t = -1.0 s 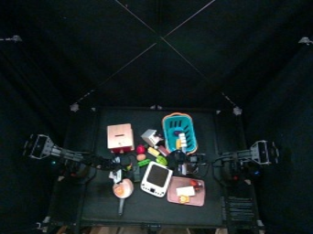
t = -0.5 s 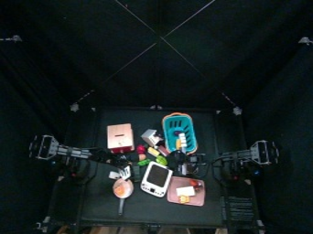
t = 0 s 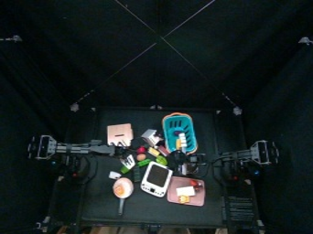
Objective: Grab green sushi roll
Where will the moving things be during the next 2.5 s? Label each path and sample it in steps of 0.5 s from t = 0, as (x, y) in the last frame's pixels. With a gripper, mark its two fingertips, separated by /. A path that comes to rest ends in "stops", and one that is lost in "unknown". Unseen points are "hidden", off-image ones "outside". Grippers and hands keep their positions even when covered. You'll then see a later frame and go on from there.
white spatula with green handle: (128, 164) (130, 167) (132, 169) (133, 169) stops
robot's left gripper: (135, 159)/(138, 166) (133, 164)/(139, 168) (133, 169)/(142, 173) stops

